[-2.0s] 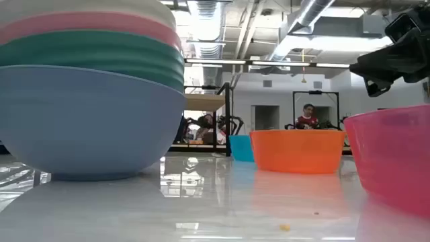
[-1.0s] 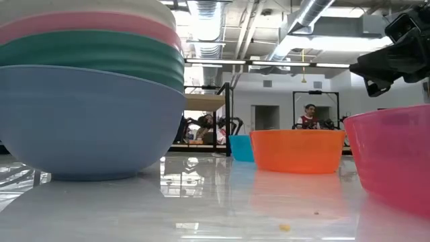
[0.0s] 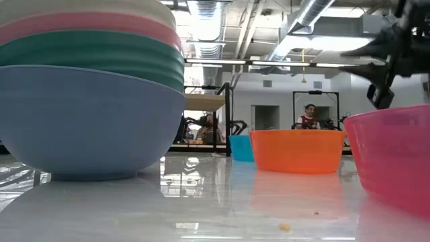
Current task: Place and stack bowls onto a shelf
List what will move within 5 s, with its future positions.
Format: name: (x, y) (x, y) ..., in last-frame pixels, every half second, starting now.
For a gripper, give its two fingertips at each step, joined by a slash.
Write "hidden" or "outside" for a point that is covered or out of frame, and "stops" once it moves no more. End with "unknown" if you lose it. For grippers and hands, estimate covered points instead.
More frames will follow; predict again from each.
white bowl: (88, 54) (88, 54) (88, 54) (88, 54) (88, 54) (88, 54) (88, 54) (90, 53) (95, 51) (100, 48) (104, 25)
light pink bowl: (89, 73) (89, 73) (89, 73) (89, 73) (89, 73) (89, 73) (89, 73) (91, 73) (95, 71) (99, 70) (103, 71)
green bowl: (90, 90) (90, 90) (90, 90) (90, 90) (90, 90) (90, 90) (90, 90) (91, 90) (95, 89) (99, 87) (102, 88)
gray-blue bowl: (91, 122) (91, 122) (91, 122) (91, 122) (91, 122) (91, 122) (91, 122) (92, 121) (94, 121) (97, 121) (101, 121)
robot's left gripper: (108, 65)/(105, 42) (104, 27)/(97, 3) outside outside outside outside outside outside outside outside outside
robot's right gripper: (338, 57)/(336, 70) (338, 12)/(335, 25) outside/(302, 11) outside/(265, 9) (228, 11)/(230, 21) (158, 17)/(167, 28) (157, 42)/(174, 55) (148, 46)/(164, 58) (149, 54)/(163, 65) (161, 76)/(165, 78) (156, 40)/(157, 41)

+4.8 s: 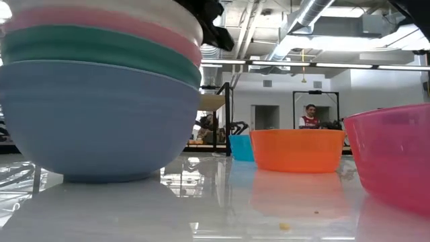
white bowl: (103, 47) (111, 9) (145, 42) (174, 73) (177, 78) (177, 79) (177, 79) hidden hidden hidden hidden
robot's right gripper: (165, 66)/(166, 66) (144, 20)/(145, 21) (176, 58)/(177, 59) (204, 79)/(204, 79) (209, 83)/(212, 84) (204, 62)/(209, 64) (228, 71)/(228, 71) (181, 75)/(181, 75) (181, 62)/(181, 62) (167, 80)/(167, 80) (155, 73)/(155, 73)

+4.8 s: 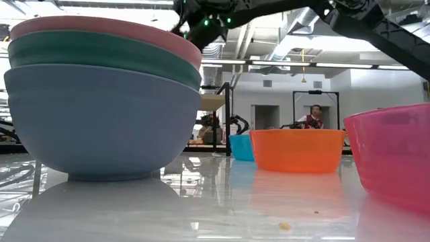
light pink bowl: (105, 74) (105, 74) (105, 74) (105, 74) (105, 74) (105, 74) (105, 74) (105, 74) (109, 51) (116, 13) hidden
green bowl: (104, 89) (104, 89) (104, 89) (104, 89) (104, 89) (104, 89) (104, 89) (104, 89) (107, 90) (112, 91) (113, 91)
robot's left gripper: outside outside (94, 15)/(94, 11) (112, 35)/(112, 35) (114, 74)/(114, 74) (91, 74)/(91, 74) (93, 44)/(93, 44) outside outside outside outside
robot's right gripper: (151, 76)/(151, 76) (157, 65)/(157, 65) (158, 53)/(158, 54) outside outside outside outside (195, 0)/(203, 15) (165, 85)/(177, 91) (166, 44)/(167, 45) outside

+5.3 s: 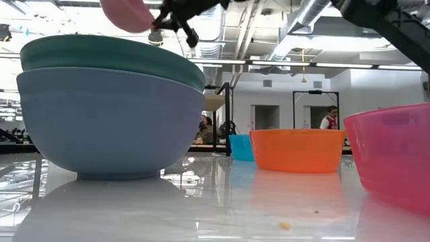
light pink bowl: (127, 9) (117, 32) hidden hidden hidden hidden hidden hidden hidden hidden hidden
robot's left gripper: outside outside outside outside outside outside outside outside outside (90, 22)/(91, 22) (78, 37)/(78, 37)
robot's right gripper: (150, 26)/(151, 27) (144, 53)/(144, 54) (144, 51)/(148, 57) (145, 28)/(149, 35) (145, 43)/(146, 43) (146, 47)/(146, 47) (142, 45)/(143, 45) (142, 52)/(142, 53) (139, 32)/(139, 32) outside outside

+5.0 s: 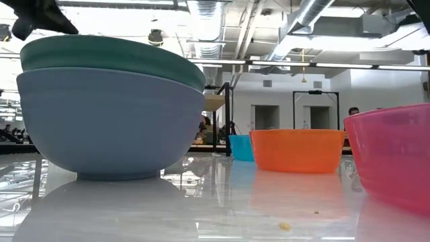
green bowl: (113, 91) (113, 91) (113, 91) (113, 91) (120, 88) (130, 84) (140, 69) (152, 36) (140, 20) (127, 5) (126, 5)
gray-blue bowl: (111, 123) (111, 123) (111, 123) (111, 123) (118, 121) (126, 118) (138, 120) (156, 126) (148, 129) (140, 131) (138, 132)
robot's left gripper: (78, 37)/(78, 37) (79, 45)/(79, 45) outside outside outside outside outside outside outside outside outside
robot's right gripper: outside outside outside/(206, 6) (189, 60)/(202, 72) (189, 70)/(202, 80) (195, 97)/(203, 101) (194, 73)/(194, 73) (203, 62)/(204, 62) (143, 19)/(143, 19) (143, 12)/(143, 13) (161, 17)/(161, 17)

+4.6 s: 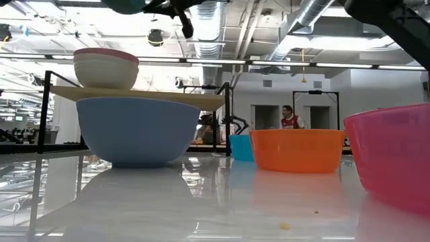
green bowl: (125, 1) (126, 6) (127, 11) (120, 25) (110, 58) (107, 56) stops
robot's left gripper: outside outside outside (44, 0)/outside (44, 1)/outside (44, 1)/outside (44, 1)/outside (44, 0)/outside outside outside outside
robot's right gripper: (144, 7)/(144, 8) (162, 21)/(162, 21) (155, 29)/(155, 30) (146, 42)/(146, 43) (147, 44)/(150, 47) (148, 13)/(152, 21) (132, 27)/(135, 32) (131, 12)/(134, 18) (192, 40)/(197, 45) (186, 103)/(202, 109) (183, 131)/(194, 134)

